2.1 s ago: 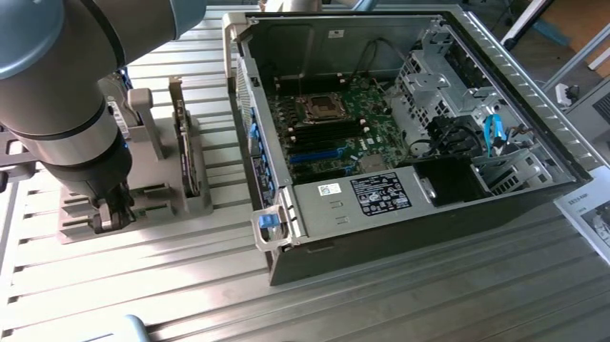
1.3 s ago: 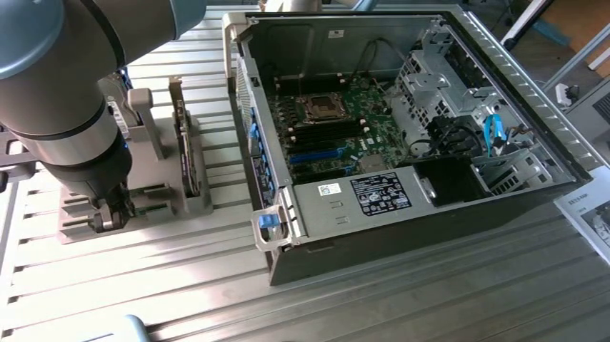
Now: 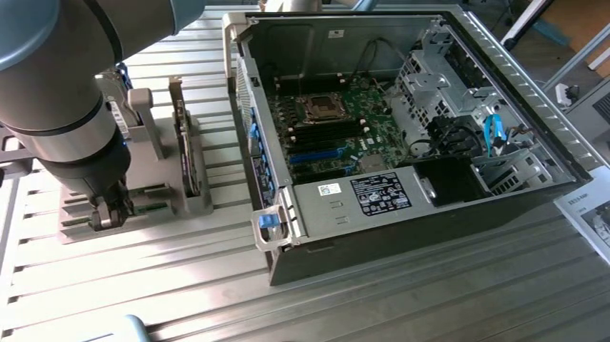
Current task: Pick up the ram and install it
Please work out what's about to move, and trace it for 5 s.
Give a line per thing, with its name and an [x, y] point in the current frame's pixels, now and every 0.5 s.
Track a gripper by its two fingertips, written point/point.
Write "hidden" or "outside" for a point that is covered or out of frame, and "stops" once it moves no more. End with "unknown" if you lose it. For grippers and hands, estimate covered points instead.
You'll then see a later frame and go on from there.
green RAM stick: [115, 214] [114, 211] [113, 209] [112, 205] [108, 203] [104, 200] [99, 196] [95, 192] [90, 188] [86, 184] [79, 176]
black robot gripper: [117, 215]/[116, 211] [115, 212]/[114, 209] [114, 210]/[113, 206] [112, 206]/[111, 202] [109, 203]/[108, 199] [105, 200]/[104, 196] [102, 195]/[101, 192] [99, 191]/[98, 187] [96, 187]/[95, 183] [92, 182]/[91, 179] [87, 175]/[86, 171]

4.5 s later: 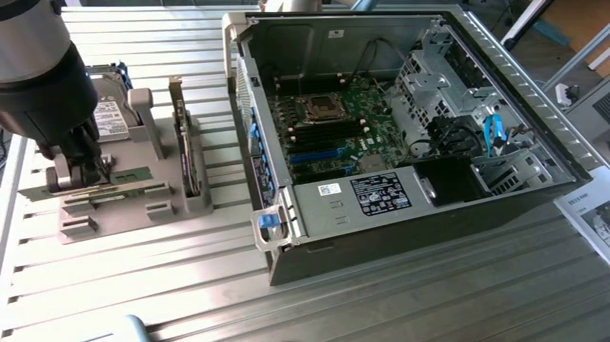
green RAM stick: [86, 184] [79, 176] [71, 169] [64, 160] [54, 149] [49, 143] [46, 139] [48, 138] [50, 137] [60, 136] [76, 134]
black robot gripper: [92, 182]/[91, 179] [87, 175]/[86, 171] [82, 167]/[81, 163] [76, 158]/[75, 154] [68, 146]/[67, 142] [62, 140]/[61, 136] [60, 136]/[59, 132] [62, 135]/[61, 132] [64, 135]/[63, 131] [74, 133]/[73, 130] [91, 131]/[90, 128]

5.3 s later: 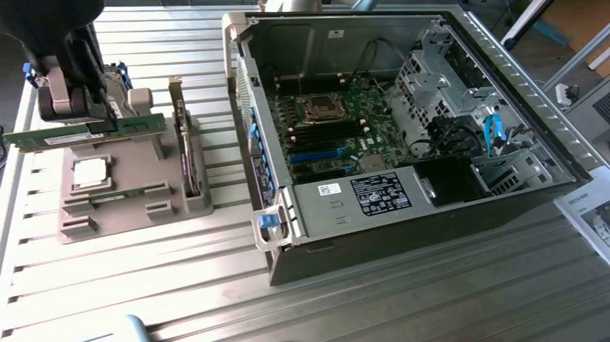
green RAM stick: [86, 133] [108, 130] [121, 129] [132, 127] [146, 126] [160, 124] [173, 122] [186, 121] [199, 119] [212, 117] [223, 116]
black robot gripper: [102, 130]/[101, 126] [124, 127]/[123, 124] [136, 126]/[135, 122] [146, 124]/[145, 121] [161, 123]/[160, 119] [175, 121]/[174, 117] [188, 119]/[187, 116] [201, 118]/[200, 114] [214, 116]/[213, 112] [226, 115]/[225, 111] [237, 113]/[236, 109]

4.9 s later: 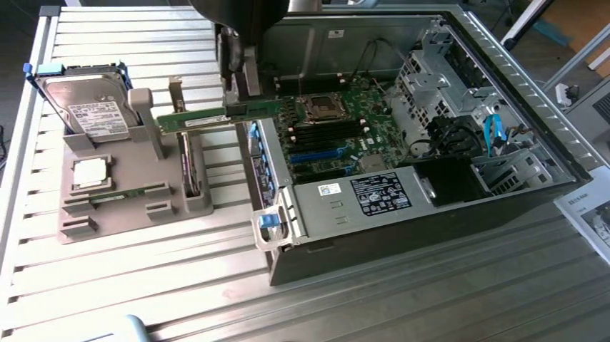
green RAM stick: [221, 116] [231, 115] [240, 113] [250, 112] [259, 111] [269, 110] [278, 109] [288, 107] [295, 106] [302, 105] [312, 104]
black robot gripper: [235, 113]/[234, 109] [245, 112]/[244, 108] [254, 110]/[254, 107] [264, 109]/[263, 105] [273, 108]/[272, 104] [283, 107]/[282, 103] [292, 106]/[291, 102] [301, 105]/[300, 101] [309, 104]/[308, 100] [316, 103]/[315, 99] [326, 101]/[325, 97]

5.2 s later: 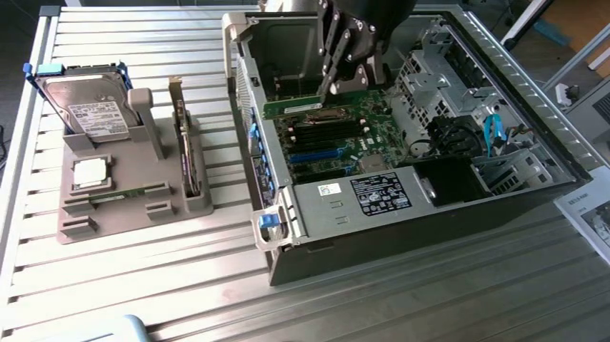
green RAM stick: [315, 104] [321, 102] [328, 101] [334, 100] [341, 100] [348, 99] [355, 98] [361, 97] [373, 96] [381, 95] [387, 94]
black robot gripper: [330, 101]/[329, 97] [336, 100]/[335, 96] [342, 98]/[341, 95] [348, 98]/[347, 94] [356, 97]/[355, 93] [363, 96]/[362, 92] [369, 95]/[368, 91] [376, 94]/[375, 90] [387, 93]/[386, 89] [395, 92]/[394, 88] [401, 91]/[400, 87]

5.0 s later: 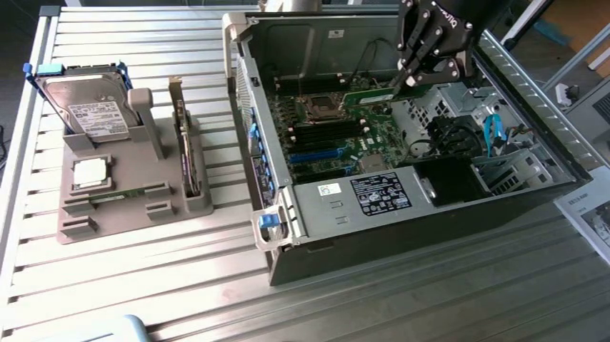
green RAM stick: [387, 94] [393, 93] [399, 93] [405, 92] [411, 91] [411, 90] [410, 88] [409, 87] [406, 83] stops
black robot gripper: [401, 91]/[400, 87] [407, 91]/[406, 87] [413, 90]/[412, 86] [418, 89]/[417, 85] [424, 88]/[423, 85] [424, 87]/[423, 83] [423, 85]/[422, 82] [422, 84]/[421, 80] [419, 80]/[418, 76] stops

